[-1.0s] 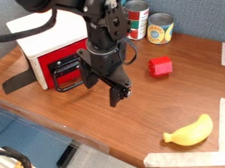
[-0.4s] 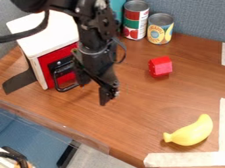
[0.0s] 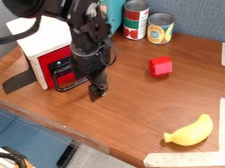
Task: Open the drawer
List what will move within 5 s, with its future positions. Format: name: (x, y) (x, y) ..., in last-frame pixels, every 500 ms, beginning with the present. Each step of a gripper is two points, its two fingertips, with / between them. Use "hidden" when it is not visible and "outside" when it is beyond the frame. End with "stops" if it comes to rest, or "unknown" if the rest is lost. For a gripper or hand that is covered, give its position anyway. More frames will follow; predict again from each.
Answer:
red drawer with black handle: (60, 53) (60, 53) (60, 53) (60, 53) (60, 53) (62, 54) (64, 56) (69, 61) (74, 68) (79, 75) (82, 79)
black robot gripper: (78, 81)/(92, 101) (74, 76)/(84, 96) (70, 74)/(77, 93) (73, 77)/(81, 93) (76, 82)/(81, 91) (78, 85)/(82, 91) (82, 88)/(86, 93) (89, 94)/(92, 100) (95, 103)/(99, 108) (102, 112)/(105, 117) (104, 115)/(110, 123)

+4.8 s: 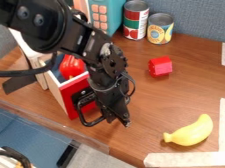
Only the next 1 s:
black robot gripper: (105, 117)/(109, 122) (102, 111)/(112, 124) (98, 106)/(115, 126)

